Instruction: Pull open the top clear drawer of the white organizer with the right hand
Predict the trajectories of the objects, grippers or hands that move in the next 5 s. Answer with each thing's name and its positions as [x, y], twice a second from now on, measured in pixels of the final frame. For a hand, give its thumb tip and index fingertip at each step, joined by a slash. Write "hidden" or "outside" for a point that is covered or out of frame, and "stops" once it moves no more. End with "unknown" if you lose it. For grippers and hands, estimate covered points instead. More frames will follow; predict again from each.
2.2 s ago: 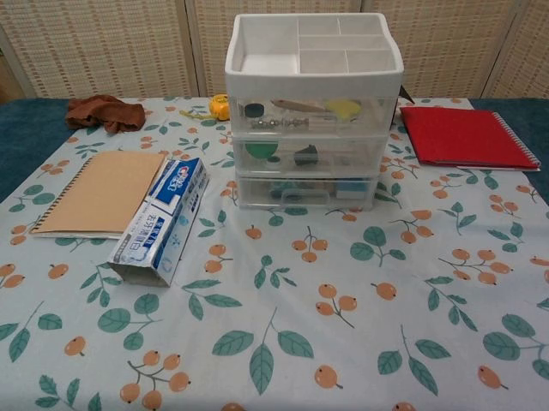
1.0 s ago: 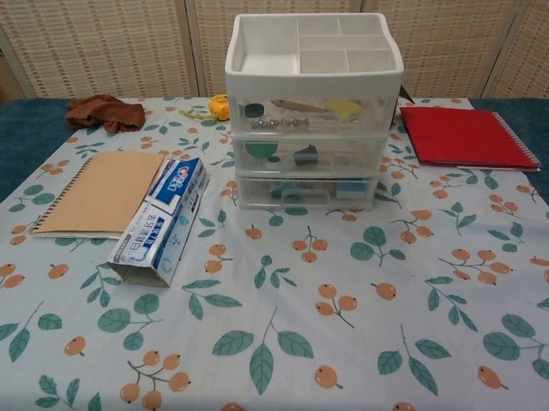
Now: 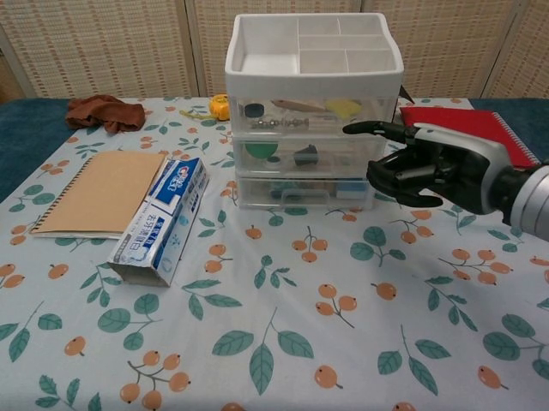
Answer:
clear plastic drawer: [311, 110] [311, 110] [311, 110] [308, 110] [308, 113] [309, 118] [312, 128] [314, 137] [314, 139] stops
wooden stick with red tip: [298, 106] [298, 106] [298, 106] [296, 107] [295, 110] [295, 116] [296, 126] [298, 135] [299, 136] stops
yellow packet in clear wrapper: [343, 109] [343, 109] [343, 109] [341, 109] [340, 110] [341, 116] [344, 125] [348, 132] [348, 134] [348, 134] [349, 138]
black round cap: [254, 110] [254, 110] [254, 110] [251, 111] [250, 114] [249, 120] [247, 131] [247, 139] [247, 140] stops
silver beaded piece: [280, 123] [280, 123] [280, 123] [277, 124] [275, 128] [274, 134] [274, 145] [277, 153] [279, 155] [279, 155] [278, 160]
right robot hand: [440, 202]/[345, 130] [396, 198]/[310, 129] [379, 194]/[294, 128] [368, 192]/[283, 129] [368, 195]/[281, 134] [374, 204]/[282, 141] [385, 219]/[284, 153] [409, 231]/[291, 164] [453, 210]/[317, 149] [487, 173]/[351, 121] [476, 178]/[358, 140]

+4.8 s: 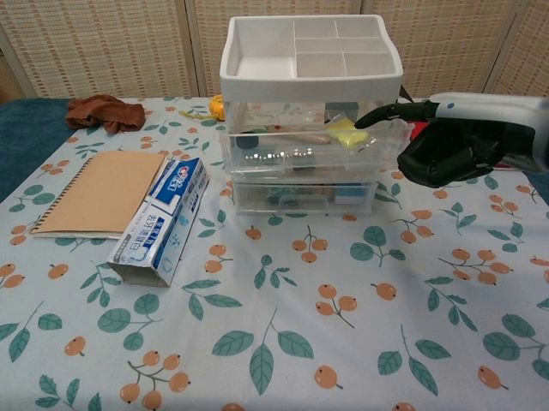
clear plastic drawer: [314, 139] [313, 149] [314, 162] [315, 166] stops
wooden stick with red tip: [299, 136] [300, 145] [300, 154] [298, 161] [287, 176] stops
yellow packet in clear wrapper: [348, 134] [351, 146] [352, 157] [353, 159] stops
black round cap: [247, 140] [245, 150] [242, 163] [242, 171] [241, 178] stops
silver beaded piece: [279, 155] [276, 168] [273, 182] [272, 184] [271, 191] [271, 191] [271, 191] [271, 191] [271, 192] [270, 193] [266, 195]
right robot hand: [483, 171]/[356, 126] [465, 188]/[360, 162] [461, 201]/[365, 158] [472, 162]/[365, 105] [440, 102]/[341, 56] [338, 121]/[281, 95] [309, 149]/[253, 130] [312, 165]/[265, 157] [309, 173]/[265, 170] [307, 177]/[264, 175] [304, 178]/[269, 175]

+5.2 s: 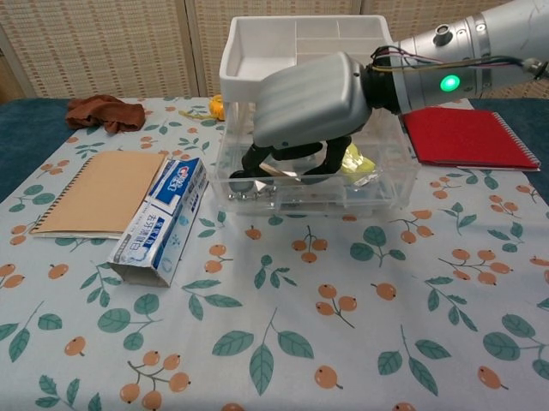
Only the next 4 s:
wooden stick with red tip: [284, 175] [289, 166] [291, 151] [288, 97] [407, 63] [465, 163] [419, 226] [380, 261] [374, 259]
right robot hand: [303, 179]/[271, 175] [305, 175]/[291, 174] [301, 157]/[287, 157] [294, 100]/[281, 98] [412, 66]/[395, 60] [472, 168]/[457, 162] [447, 212]/[424, 190] [486, 187]/[454, 138] [547, 141]/[526, 84]

